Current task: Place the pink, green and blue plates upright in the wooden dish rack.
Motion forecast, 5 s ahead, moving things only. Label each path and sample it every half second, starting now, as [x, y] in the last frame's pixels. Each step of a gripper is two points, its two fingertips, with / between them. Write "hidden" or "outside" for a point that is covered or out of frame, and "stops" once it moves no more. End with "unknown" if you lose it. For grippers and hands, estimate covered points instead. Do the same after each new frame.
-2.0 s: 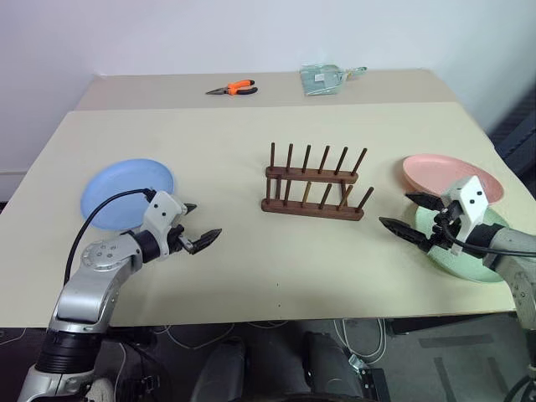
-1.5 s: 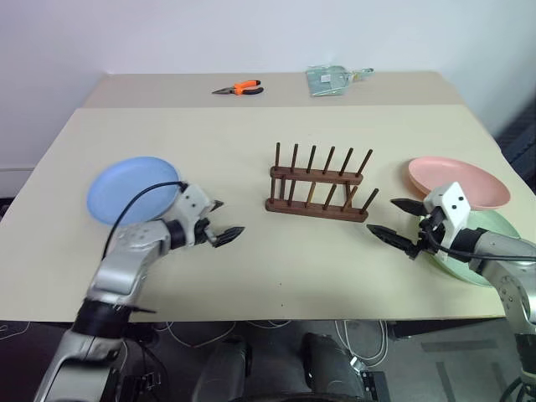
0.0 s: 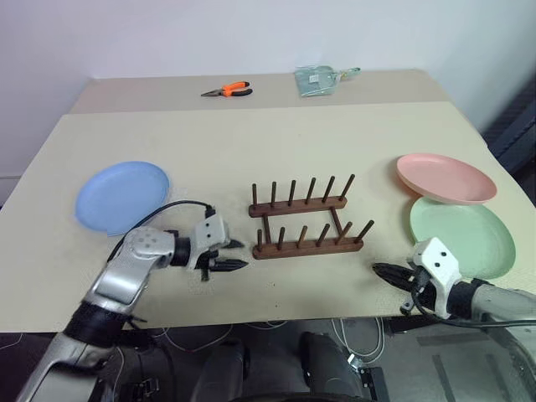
wooden dish rack: [304, 221] [307, 196] [308, 184] stops
pink plate: [446, 178] [453, 183] [456, 184] [445, 171] [412, 143] [379, 115] [373, 134] [366, 151] [363, 155] stops
green plate: [462, 238] [469, 242] [471, 243] [473, 244] [473, 244] [473, 244] [475, 242] [476, 240] [435, 163] [367, 46] [323, 126]
blue plate: [122, 197] [131, 193] stops
left gripper: [249, 263]/[245, 245] [279, 235]/[268, 224] [286, 228]/[278, 221] [294, 241]/[290, 233] [290, 238]/[286, 230] [286, 235]/[282, 227] [289, 239]/[285, 230] [293, 243]/[289, 234] [281, 236]/[276, 228] [259, 223]/[254, 216] [242, 219]/[234, 210]
right gripper: [372, 268]/[374, 264] [352, 230]/[357, 225] [386, 213]/[392, 207] [427, 197]/[433, 190] [398, 168]/[405, 163] [369, 138]/[377, 137] [392, 185]/[400, 180] [421, 237]/[430, 230] [414, 157]/[421, 153] [382, 13]/[390, 14] [330, 87]/[337, 87]

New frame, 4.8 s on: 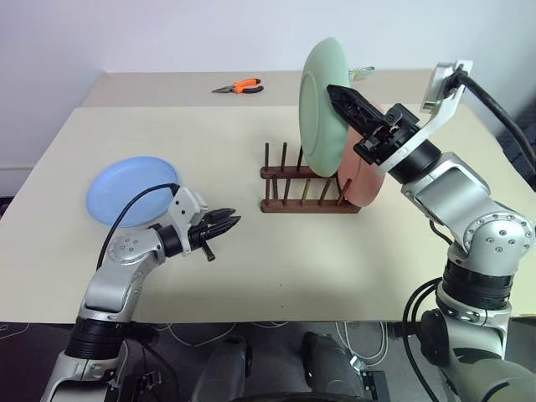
pink plate: [363, 155] [359, 154] [359, 154] [359, 154] [358, 153] [358, 152] [355, 152] [352, 152] [352, 152] [352, 152] [363, 155]
green plate: [324, 107] [322, 155] [320, 155] [318, 155] [327, 154] [335, 154] [331, 154] [327, 153] [327, 153] [327, 153] [334, 156]
blue plate: [133, 192] [128, 193] [128, 192] [126, 192] [195, 139] [250, 103] [259, 112] [268, 121] [268, 137] [268, 152] [278, 153]
left gripper: [241, 217]/[236, 210] [244, 223]/[232, 209] [168, 216]/[160, 213] [102, 212]/[102, 217] [156, 143]/[156, 148] [193, 74]/[193, 80] [211, 155]/[203, 149] [229, 236]/[214, 219] [239, 241]/[224, 223] [250, 246]/[234, 226] [270, 245]/[256, 222]
right gripper: [327, 86]/[334, 86] [335, 89]/[342, 89] [290, 136]/[305, 107] [254, 174]/[276, 122] [245, 164]/[256, 144] [238, 154]/[240, 160] [249, 122]/[253, 125] [260, 90]/[266, 90] [276, 64]/[292, 55] [295, 29]/[323, 11] [337, 122]/[346, 111]

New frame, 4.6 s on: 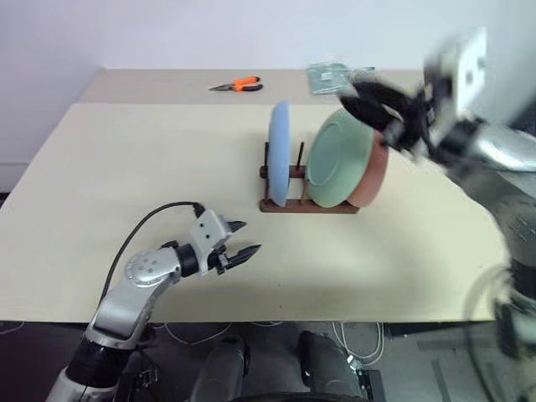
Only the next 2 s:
green plate: [340, 156] [332, 155] [325, 155] [319, 155] [316, 155]
left gripper: [261, 245]/[247, 223] [272, 246]/[259, 222] [283, 246]/[270, 221] [271, 242]/[258, 219] [209, 223]/[193, 207]
right gripper: [339, 97]/[351, 82] [337, 128]/[345, 118] [334, 159]/[339, 154] [369, 183]/[372, 180] [426, 205]/[430, 201]

